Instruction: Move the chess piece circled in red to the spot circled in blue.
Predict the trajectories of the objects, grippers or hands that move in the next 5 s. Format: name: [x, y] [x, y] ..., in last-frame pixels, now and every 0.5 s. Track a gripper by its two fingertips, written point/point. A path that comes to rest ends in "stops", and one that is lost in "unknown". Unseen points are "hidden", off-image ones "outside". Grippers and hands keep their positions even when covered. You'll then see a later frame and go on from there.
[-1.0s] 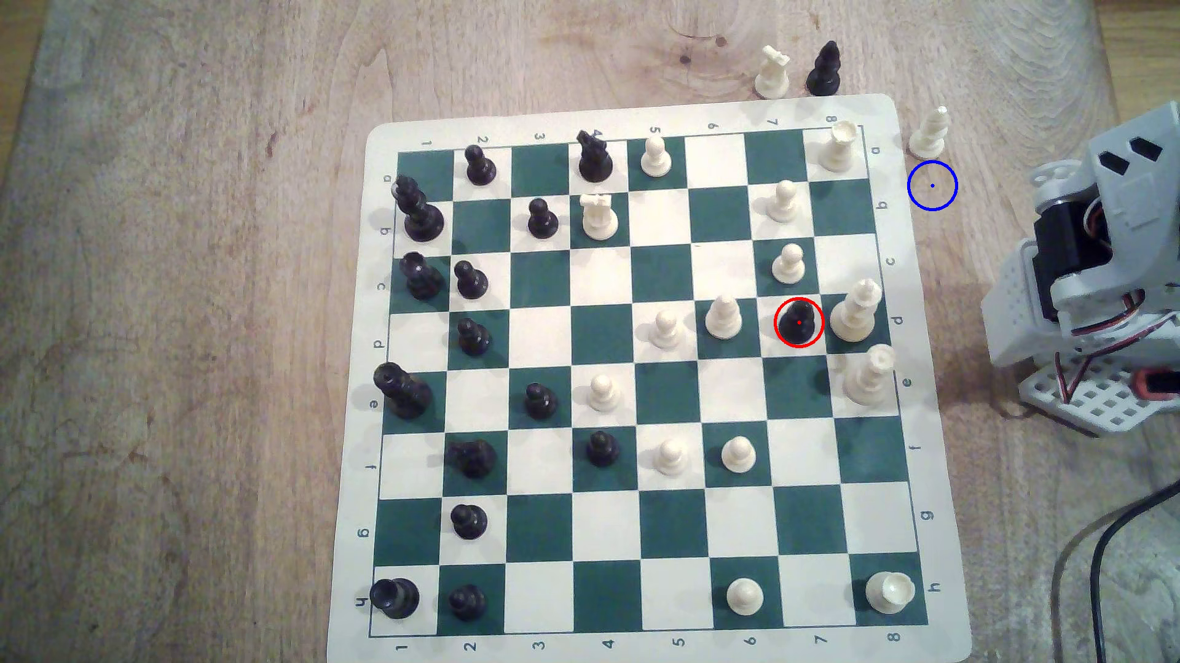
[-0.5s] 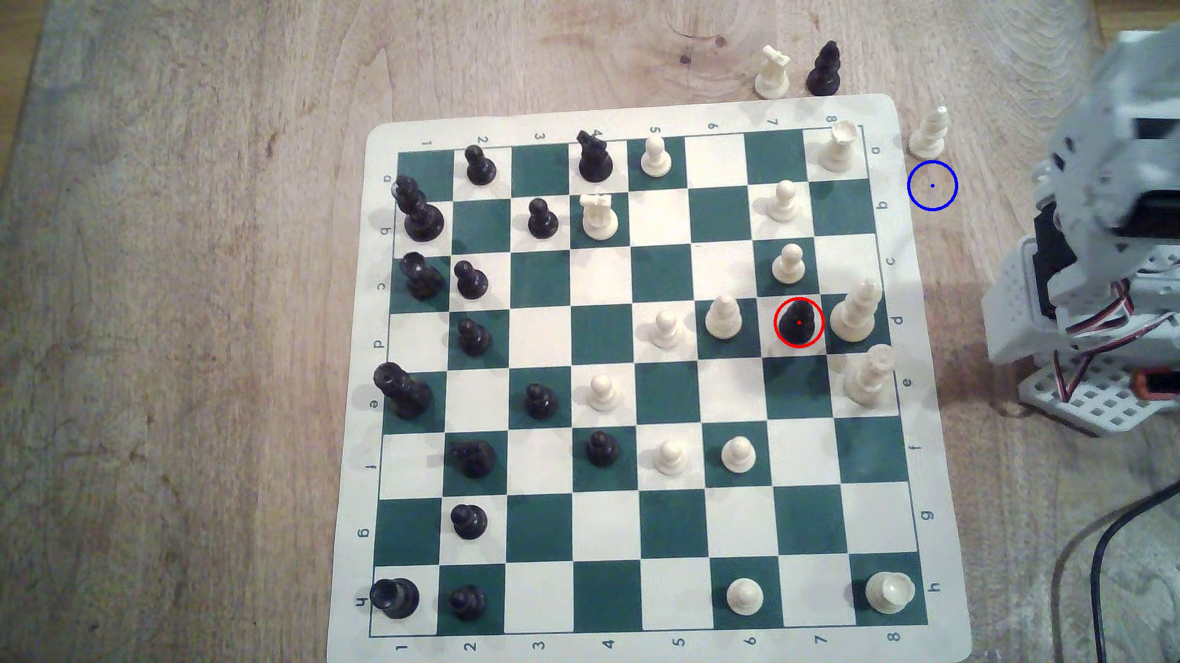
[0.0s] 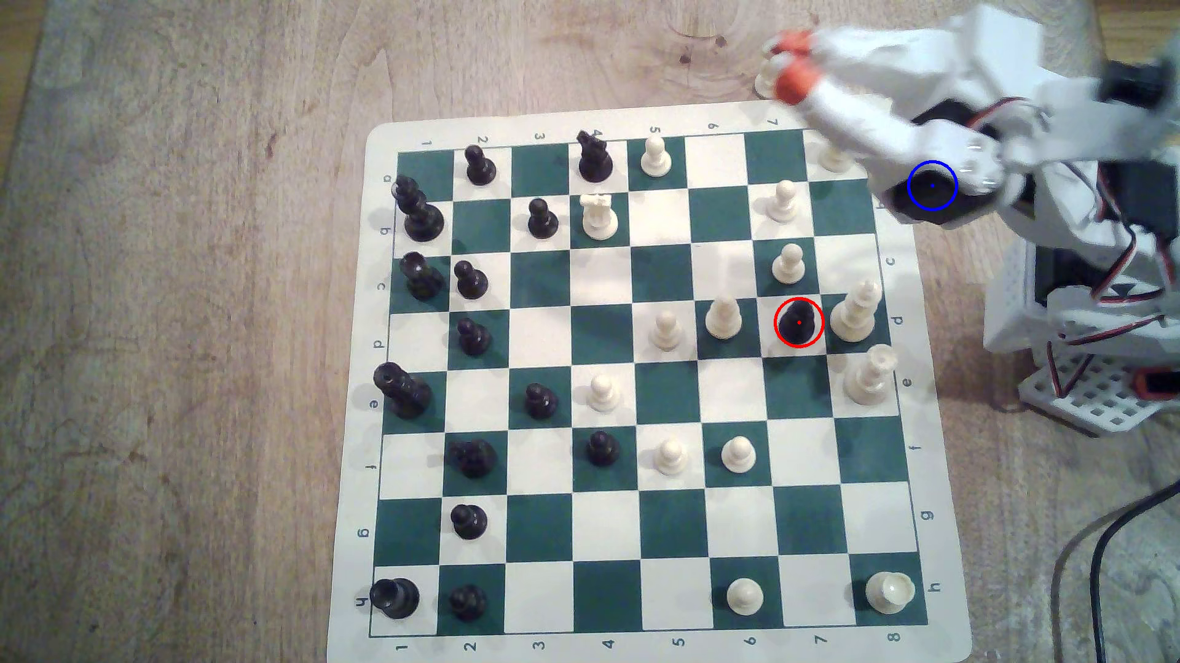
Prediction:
black chess bishop: [796, 320] [796, 320] [796, 320] [796, 320] [796, 320] [796, 320] [796, 320] [792, 290] [787, 252] [782, 214] [905, 149]
gripper: [761, 82]/[761, 82] [752, 237]/[752, 237] [799, 305]/[802, 291] [800, 309]/[801, 273] [804, 323]/[805, 286] [792, 326]/[793, 293] [793, 328]/[794, 298] [790, 328]/[791, 314] [797, 324]/[797, 311] [785, 223]/[788, 211] [903, 146]/[909, 135]

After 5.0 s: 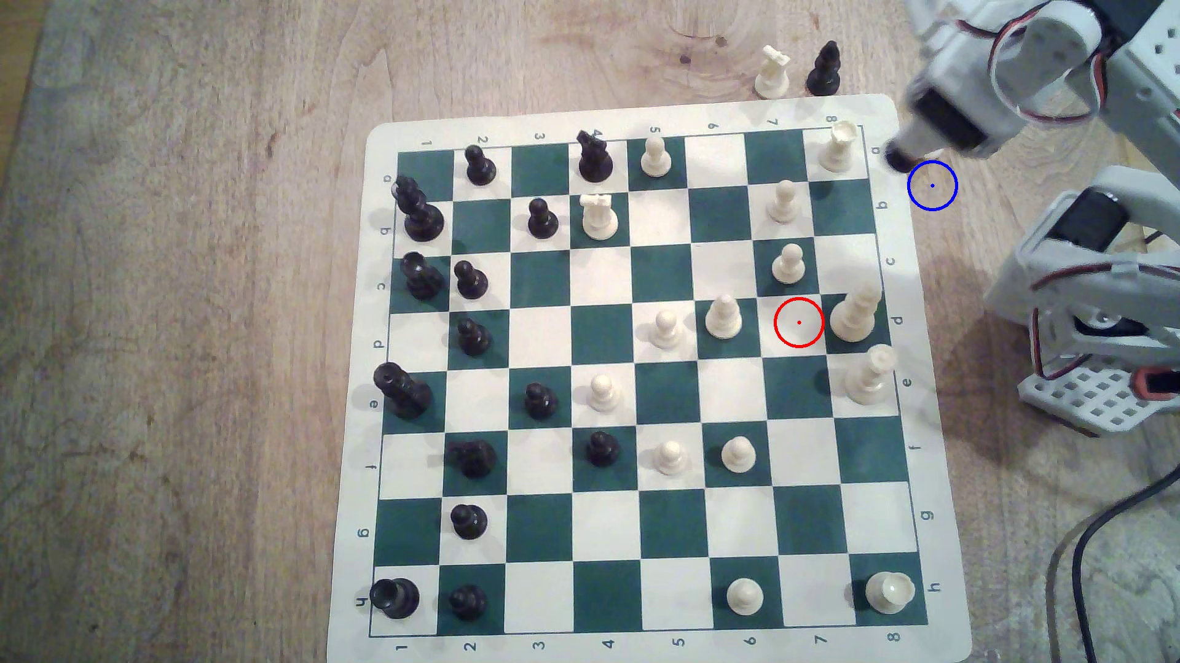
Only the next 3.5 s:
black chess bishop: [905, 149] [959, 179] [938, 177] [935, 178] [932, 178] hidden hidden hidden
gripper: [903, 146]/[909, 135] [957, 165]/[964, 155] [936, 156]/[944, 147] [923, 156]/[930, 147] [923, 157]/[930, 148] [929, 165]/[936, 156] [931, 165]/[958, 129] [957, 176]/[989, 135]

